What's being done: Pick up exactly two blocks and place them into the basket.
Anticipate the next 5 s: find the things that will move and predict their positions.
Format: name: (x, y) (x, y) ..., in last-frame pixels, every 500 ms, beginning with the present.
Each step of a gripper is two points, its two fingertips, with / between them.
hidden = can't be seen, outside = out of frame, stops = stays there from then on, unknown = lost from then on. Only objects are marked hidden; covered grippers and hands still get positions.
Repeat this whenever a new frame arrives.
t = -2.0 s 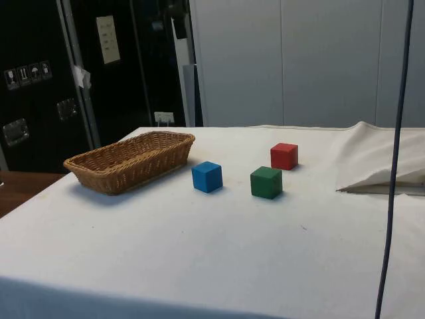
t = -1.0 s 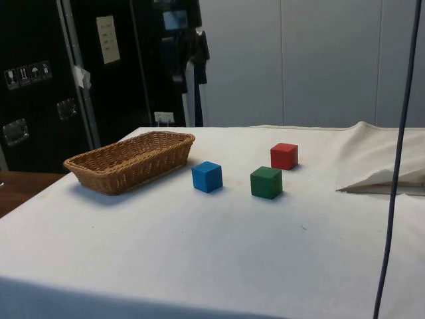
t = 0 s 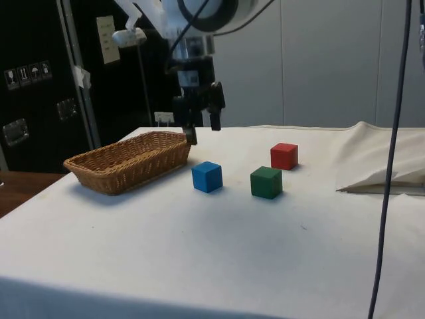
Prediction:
blue block: (207, 177) (207, 177) (207, 177) (207, 177) (203, 177) (203, 178) (202, 178) (196, 177) (186, 164) (169, 146) (149, 128)
black robot gripper: (192, 142)/(216, 128) (191, 160)/(217, 146) (192, 176)/(218, 159) (191, 177)/(218, 161) (189, 184)/(214, 162) (188, 189)/(213, 172) (188, 192)/(211, 175) (186, 187)/(203, 176) (176, 175)/(193, 163) (159, 156)/(176, 145) (138, 138)/(156, 127)

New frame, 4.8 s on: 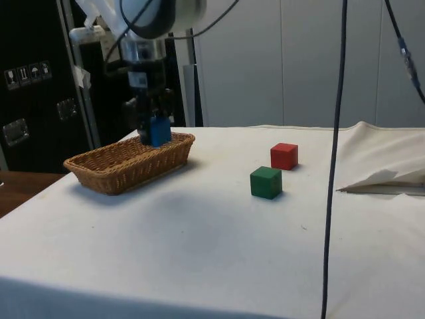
blue block: (156, 132) (139, 122) (124, 135) (118, 150) (120, 164) stops
black robot gripper: (145, 142)/(163, 131) (127, 132)/(145, 122) (114, 145)/(131, 134) (108, 159)/(124, 148) (102, 170)/(130, 154) (100, 169)/(129, 151) (97, 150)/(126, 133) (99, 137)/(129, 122) (102, 124)/(132, 111) (106, 115)/(137, 103) (115, 112)/(145, 100)

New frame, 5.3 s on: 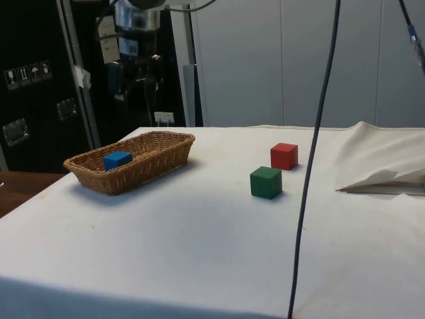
black robot gripper: (123, 110)/(151, 99) (145, 118)/(170, 106) (166, 125)/(189, 111) (189, 127)/(209, 113) (213, 132)/(230, 117) (238, 142)/(253, 125) (254, 154)/(270, 136) (262, 165)/(279, 148) (260, 170)/(278, 153) (258, 180)/(275, 162) (256, 189)/(273, 171)

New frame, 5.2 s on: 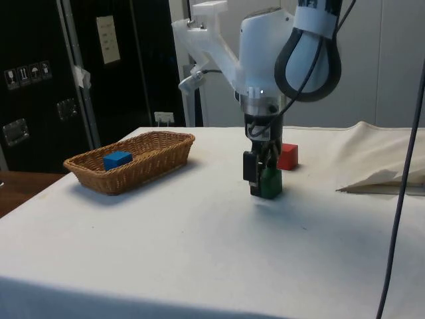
green block: (266, 182) (265, 184) (252, 170) (234, 152) (217, 133) (197, 113) (177, 104) (160, 112) (154, 119) (157, 133) (158, 142)
black robot gripper: (256, 193)/(272, 175) (256, 194)/(268, 181) (244, 180)/(256, 167) (226, 162)/(238, 149) (209, 143)/(222, 131) (189, 121)/(202, 111) (169, 112)/(183, 102) (150, 121)/(165, 111) (145, 128)/(160, 118) (148, 141)/(164, 131) (147, 149)/(167, 138)

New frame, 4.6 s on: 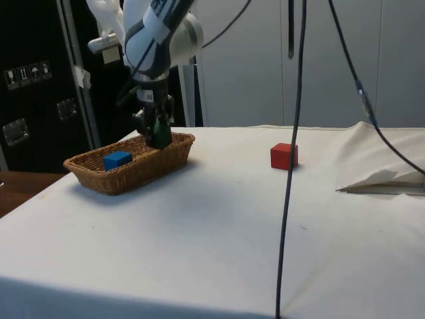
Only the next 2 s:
green block: (158, 136) (158, 143) (158, 150) stops
black robot gripper: (149, 144)/(165, 134) (146, 150)/(167, 139) (143, 154)/(169, 142) (140, 147)/(166, 135) (136, 141)/(163, 129)

